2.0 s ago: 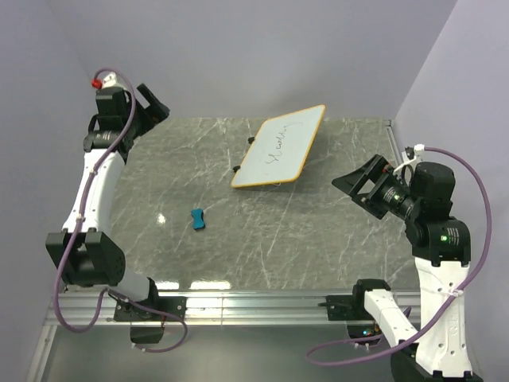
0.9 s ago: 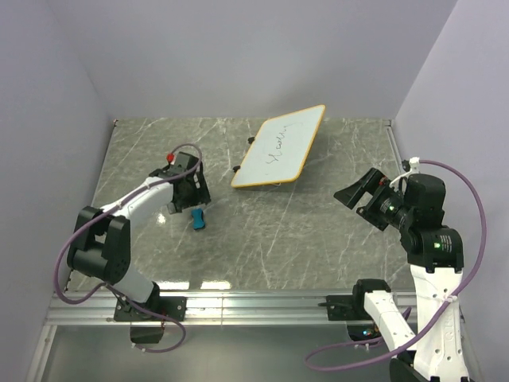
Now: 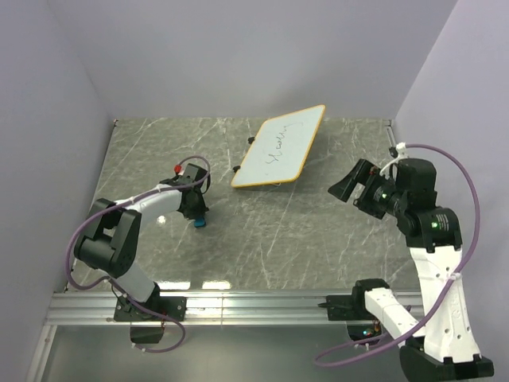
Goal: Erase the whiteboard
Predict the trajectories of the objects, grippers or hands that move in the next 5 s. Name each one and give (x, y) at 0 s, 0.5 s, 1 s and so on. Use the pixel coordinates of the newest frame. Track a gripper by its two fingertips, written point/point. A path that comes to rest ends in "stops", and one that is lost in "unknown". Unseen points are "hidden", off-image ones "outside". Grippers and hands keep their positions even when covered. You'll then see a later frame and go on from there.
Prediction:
yellow-framed whiteboard: (280, 147) (280, 147) (280, 147) (280, 147) (280, 147) (281, 146) (303, 146) stops
blue eraser: (199, 217) (190, 186) (179, 195) (177, 203) (177, 208) (179, 210) (180, 209) (180, 208) (187, 194) (215, 162) (224, 154)
robot's left gripper: (200, 216)/(201, 216) (197, 181)/(198, 181) (177, 193)/(179, 192) (177, 201)/(178, 201) (177, 207)/(178, 206) (179, 207)/(180, 207) (180, 206)/(182, 205) (180, 205)/(181, 204) (188, 191)/(190, 191) (218, 155)/(219, 155) (222, 153)/(224, 152)
robot's right gripper: (331, 188)/(353, 200) (274, 138)/(296, 143) (232, 144)/(232, 144) (217, 154)/(217, 154) (229, 153)/(229, 153) (237, 170)/(237, 170) (290, 195)/(290, 195) (265, 169)/(286, 173) (320, 161)/(337, 175) (348, 150)/(358, 167) (349, 133)/(357, 147)

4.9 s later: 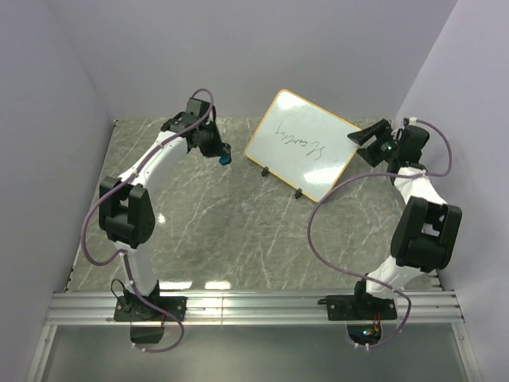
yellow-framed whiteboard: (304, 146) (303, 146) (302, 146) (301, 151) (303, 154) (303, 154) (303, 153) (300, 153) (296, 158) stops
blue eraser: (225, 154) (214, 154) (235, 149) (279, 150) (306, 168) (308, 172) (313, 175) (305, 161) (282, 150) (291, 174) (297, 178)
robot's left gripper: (225, 153)/(226, 152) (211, 157)/(213, 156) (231, 145)/(232, 144) (282, 149)/(283, 149) (308, 167)/(309, 168) (308, 174)/(309, 174) (316, 176)/(317, 176) (306, 159)/(307, 159) (283, 149)/(285, 149) (294, 176)/(296, 176) (300, 179)/(301, 179)
robot's right gripper: (350, 135)/(358, 150) (337, 133)/(341, 141) (336, 137)/(336, 137) (332, 153)/(332, 153) (331, 159)/(331, 159) (331, 160)/(331, 161) (331, 158)/(331, 158) (325, 163)/(325, 163) (319, 179)/(319, 179) stops

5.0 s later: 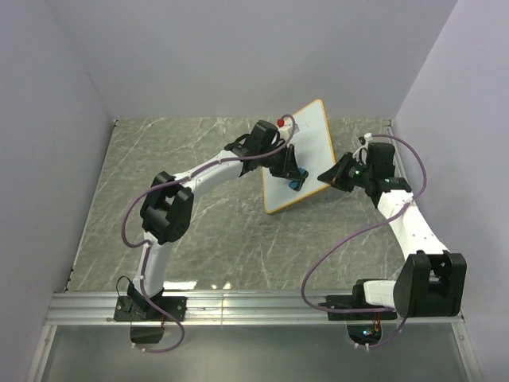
yellow-framed whiteboard: (297, 157) (296, 156) (296, 156) (295, 163) (295, 169) (294, 173) (293, 175) stops
blue eraser: (298, 179) (273, 159) (274, 159) (306, 165) (291, 147) (284, 151) (284, 160) (307, 174) (300, 148) (280, 145) (294, 145)
robot's left gripper: (301, 179)/(302, 179) (275, 160)/(276, 160) (278, 160)/(279, 160) (309, 165)/(310, 165) (294, 147)/(295, 147) (284, 145)/(285, 145) (285, 167)/(286, 167) (311, 175)/(312, 175) (301, 148)/(302, 148) (282, 146)/(283, 146) (293, 146)/(294, 145)
robot's right gripper: (319, 178)/(319, 179) (317, 179)/(317, 179) (316, 179)/(316, 179) (315, 191)/(315, 191) (313, 200)/(313, 200) (309, 205)/(309, 205) (307, 210)/(308, 210) (308, 212)/(308, 212) (307, 212)/(307, 212) (306, 212)/(306, 212) (303, 211)/(303, 212)

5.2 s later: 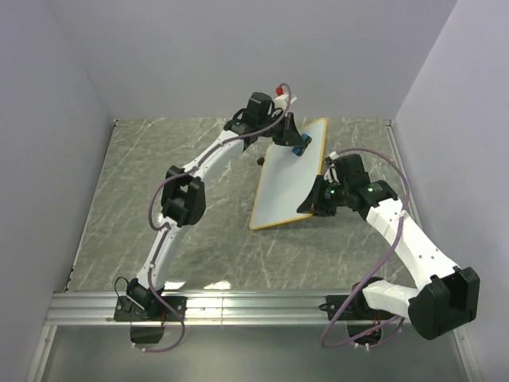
yellow-framed whiteboard: (289, 176) (280, 173) (274, 159) (287, 144) (288, 138) (280, 142) (276, 146) stops
blue eraser: (301, 145) (290, 151) (231, 143) (209, 173) (198, 192) (199, 194) (198, 196) (195, 200) (200, 198) (204, 195) (204, 196)
robot's left gripper: (305, 146)/(306, 146) (290, 149)/(291, 149) (231, 141)/(233, 141) (202, 179)/(204, 179) (199, 191)/(200, 191) (200, 192)/(201, 191) (200, 193)/(201, 193) (196, 199)/(197, 199) (187, 202)/(205, 196) (182, 201)/(206, 193) (178, 188)/(203, 178)
robot's right gripper: (299, 212)/(300, 212) (294, 207)/(296, 208) (300, 179)/(300, 179) (313, 153)/(314, 153) (313, 155)/(314, 155) (303, 159)/(304, 159) (300, 161)/(301, 161) (304, 159)/(329, 163) (312, 159)/(338, 164) (306, 167)/(329, 173) (302, 170)/(308, 173)

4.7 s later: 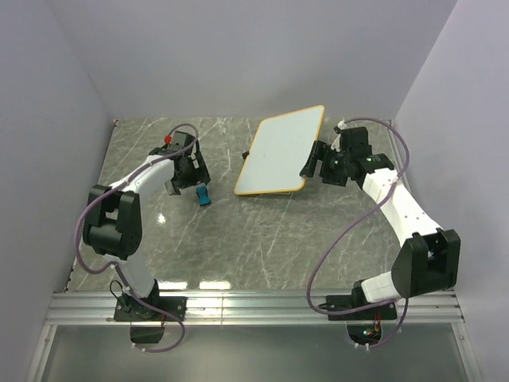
yellow-framed whiteboard: (280, 151) (278, 147) (294, 133) (303, 137) (304, 146) (300, 138) (294, 144) (292, 146) (294, 143) (296, 148) (297, 151)
robot's right gripper: (302, 173)/(323, 180) (300, 162)/(300, 162) (312, 141)/(312, 141) (326, 136)/(326, 136) (327, 149)/(327, 149) (323, 143)/(323, 143) (307, 146)/(307, 146) (314, 146)/(314, 146) (311, 144)/(314, 144) (310, 163)/(316, 164) (311, 162)/(335, 167)

